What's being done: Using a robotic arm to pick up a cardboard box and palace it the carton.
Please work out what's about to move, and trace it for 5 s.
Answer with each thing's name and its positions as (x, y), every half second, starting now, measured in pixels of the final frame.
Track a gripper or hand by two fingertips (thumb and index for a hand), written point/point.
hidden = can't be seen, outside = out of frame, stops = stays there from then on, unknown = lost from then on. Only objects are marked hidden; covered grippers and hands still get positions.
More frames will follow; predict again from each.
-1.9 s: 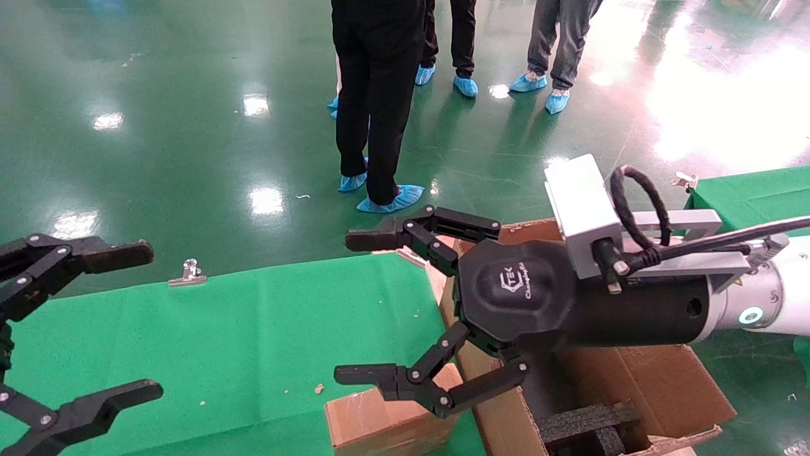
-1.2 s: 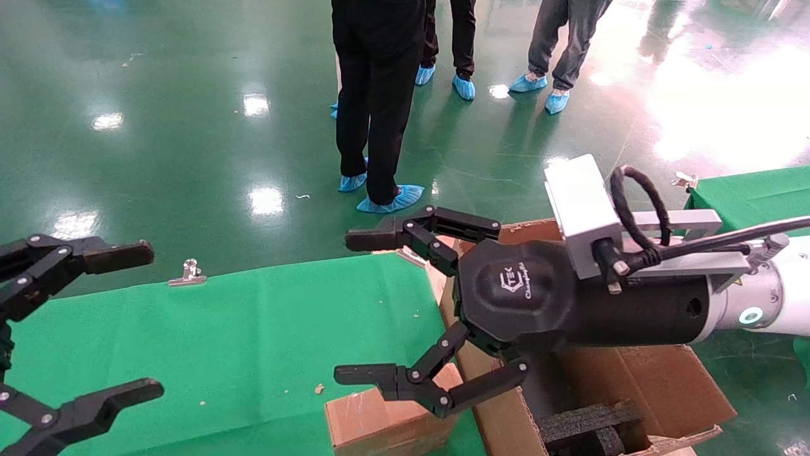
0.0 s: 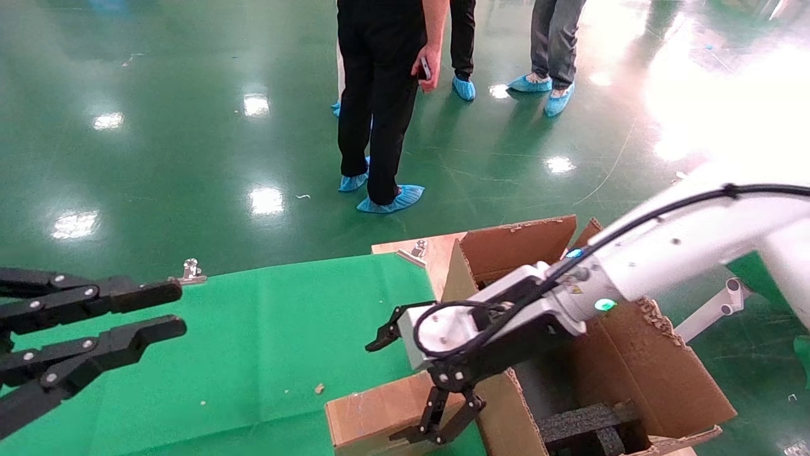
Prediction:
small cardboard box: (394, 417) (394, 417) (394, 417) (394, 418) (394, 419) (394, 414) (417, 293) (464, 229) (547, 249) (630, 270) (641, 308)
black smartphone: (421, 70) (421, 76) (353, 44) (341, 30) (330, 16) (329, 14) stops
hand on the left: outside outside (346, 29)/(334, 24) (334, 18)/(329, 22) (323, 8)/(324, 20) (316, 9)/(327, 25) (316, 4)/(326, 23) (315, 1)/(324, 21) (312, 1)/(320, 19) (309, 1)/(316, 18) (312, 10)/(321, 25)
hand on the right: (413, 73)/(421, 86) (409, 77)/(421, 87) (346, 43)/(352, 57) (344, 31)/(346, 44) (342, 19)/(340, 31) (343, 14)/(339, 30) (343, 12)/(338, 28) (342, 10)/(337, 26) (340, 11)/(334, 25) (338, 11)/(332, 24) (343, 9)/(338, 29)
robot's left gripper: (116, 339)/(111, 295) (118, 321)/(116, 310) (117, 321)/(116, 310) (115, 339)/(110, 295) (104, 368)/(95, 276) (92, 385)/(83, 267) stops
robot's right gripper: (390, 423)/(371, 352) (407, 426)/(380, 365) (418, 427)/(387, 370) (416, 426)/(386, 372) (409, 421)/(387, 381) (401, 400)/(389, 376) (406, 286)/(399, 263) (479, 194)/(475, 169) (605, 207)/(604, 185) (642, 245)/(650, 229) (658, 272)/(669, 263)

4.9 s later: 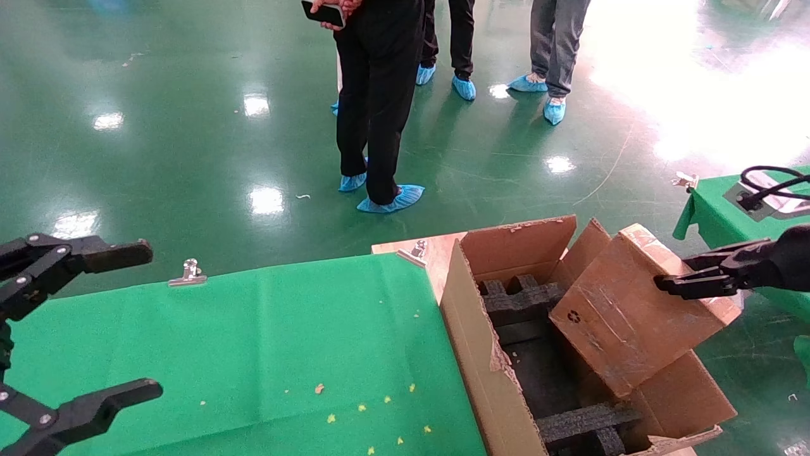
small cardboard box: (643, 308) (633, 310) (629, 309) (627, 311) (620, 319) (607, 327) (600, 336) (600, 345) (591, 351) (581, 357) (576, 361)
robot's right gripper: (656, 269)/(667, 259) (655, 273)/(667, 265) (645, 268)/(660, 263) (641, 275)/(657, 270) (626, 285)/(642, 279) (610, 294)/(624, 289) (599, 310)/(613, 305) (598, 327)/(610, 322) (598, 333)/(610, 328) (597, 332)/(614, 324) (578, 296)/(607, 282)

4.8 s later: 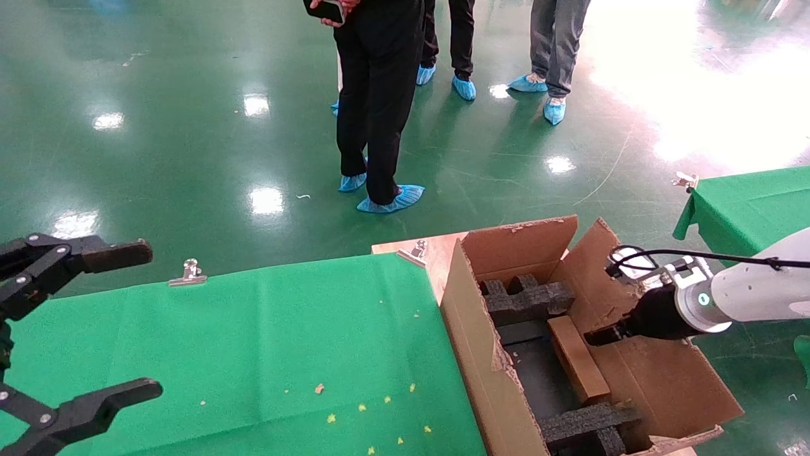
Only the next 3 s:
robot's right gripper: (590, 320)/(615, 308) (545, 253)/(578, 235) (482, 249)/(513, 222) (462, 255)/(491, 225) (417, 269)/(441, 229) (378, 287)/(398, 233) (354, 314)/(367, 238)

